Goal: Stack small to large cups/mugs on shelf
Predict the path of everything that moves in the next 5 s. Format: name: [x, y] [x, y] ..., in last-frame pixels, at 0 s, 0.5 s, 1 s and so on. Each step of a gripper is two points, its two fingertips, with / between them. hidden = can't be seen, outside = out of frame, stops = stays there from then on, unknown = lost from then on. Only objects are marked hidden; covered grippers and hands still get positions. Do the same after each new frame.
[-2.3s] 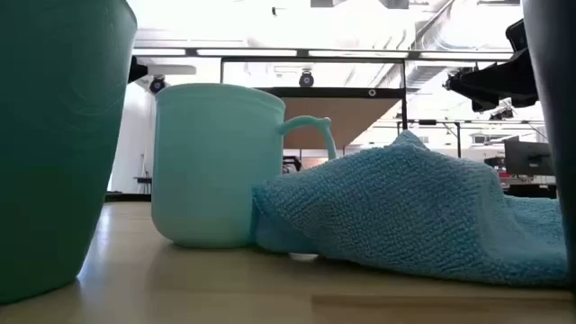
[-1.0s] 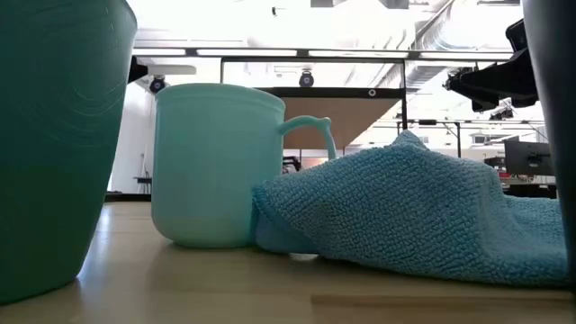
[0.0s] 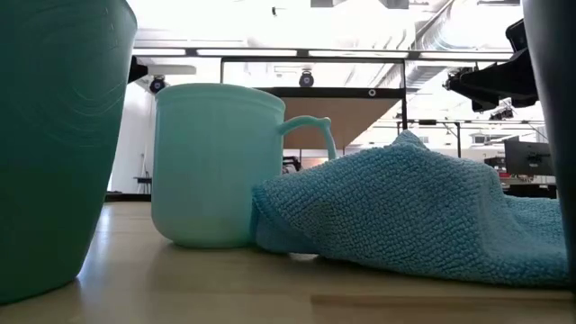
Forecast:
robot's left gripper: [148, 56]/[138, 47] [148, 56]/[138, 47] [148, 56]/[138, 47] [148, 55]/[138, 47] [148, 55]/[138, 46] [143, 45]/[132, 26] [149, 44]/[140, 24] [148, 42]/[140, 20] [147, 42]/[138, 21] [147, 43]/[139, 22] [146, 58]/[140, 37]
robot's right gripper: [459, 82]/[449, 87] [459, 82]/[449, 87] [459, 82]/[449, 87] [458, 72]/[452, 87] [457, 71]/[451, 87] [452, 74]/[447, 90] [452, 80]/[448, 96] [459, 23]/[451, 41] outside outside outside

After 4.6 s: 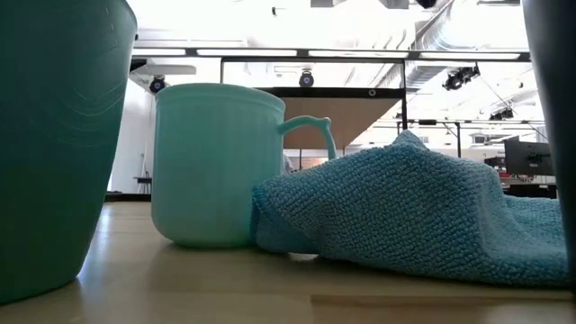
robot's left gripper: [147, 46]/[139, 25] [146, 58]/[140, 37] [147, 61]/[139, 41] [147, 61]/[139, 41] [144, 59]/[136, 39] stops
robot's right gripper: outside outside outside outside outside/[303, 3] [279, 33]/[303, 51] [286, 77]/[311, 92] [271, 105]/[296, 118] [276, 117]/[302, 129] [263, 122]/[290, 135] [278, 126]/[306, 138]

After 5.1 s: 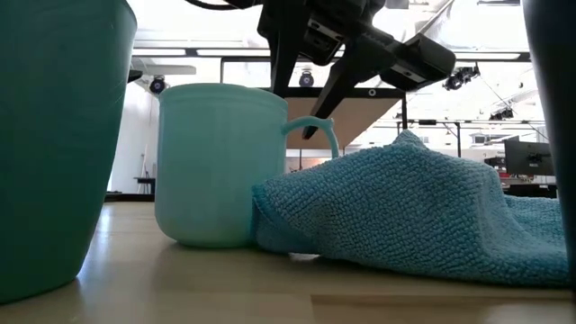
mint green mug: [227, 166] [214, 146] [219, 106] [246, 37] [273, 3] [293, 0] [305, 31] [316, 60] [322, 74] [322, 79] [316, 93]
robot's right gripper: [278, 128]/[306, 140] [280, 130]/[282, 131] [278, 108]/[278, 108] [301, 25]/[301, 25] outside outside [331, 22]/[331, 22] [335, 55]/[335, 55] [335, 68]/[335, 68] [336, 75]/[336, 75] [331, 87]/[331, 87]

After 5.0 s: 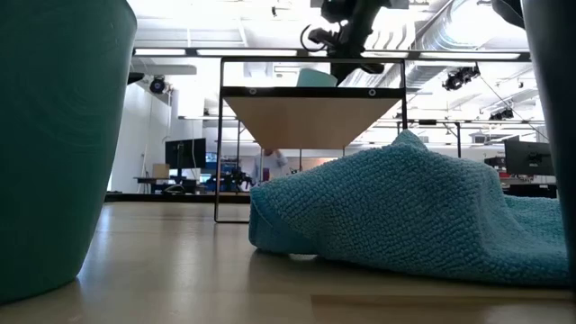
mint green mug: [316, 93] [310, 98] [307, 103] hidden hidden hidden hidden hidden hidden hidden hidden
robot's right gripper: [331, 87]/[331, 87] [322, 96]/[322, 96] [324, 99]/[324, 99] [323, 101]/[323, 101] [323, 102]/[323, 102] [323, 107]/[323, 107] [323, 105]/[323, 105] [320, 103]/[320, 103] [323, 104]/[324, 104] stops

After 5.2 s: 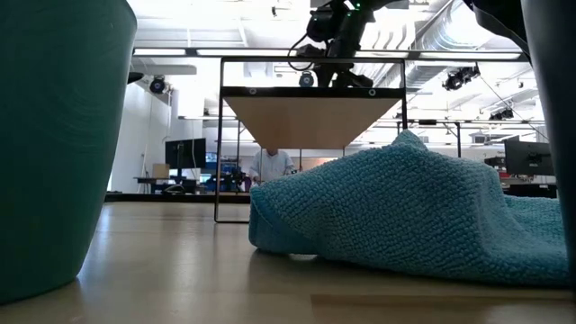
robot's right gripper: [319, 102]/[325, 105] [320, 102]/[324, 105] [321, 103]/[323, 104] [318, 102]/[323, 105] [316, 99]/[323, 103] [321, 79]/[328, 84] [323, 79]/[330, 83] [320, 89]/[328, 93] [320, 89]/[327, 93] [320, 84]/[327, 89] [336, 48]/[341, 54]

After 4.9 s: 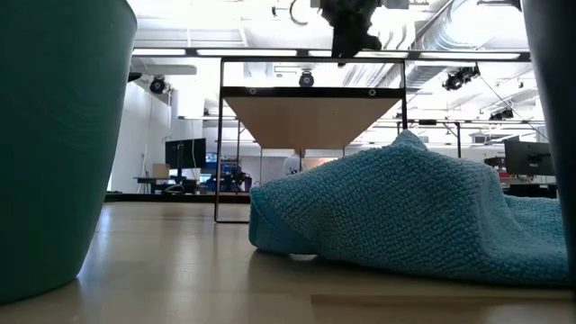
robot's left gripper: [141, 59]/[134, 37] [141, 60]/[134, 37] [140, 60]/[134, 36] [140, 59]/[134, 36] [139, 58]/[132, 35] [131, 21]/outside [133, 22]/outside [115, 11]/outside outside outside outside
robot's right gripper: [333, 59]/[339, 64] [353, 0]/[356, 8] outside outside outside outside outside outside outside outside outside

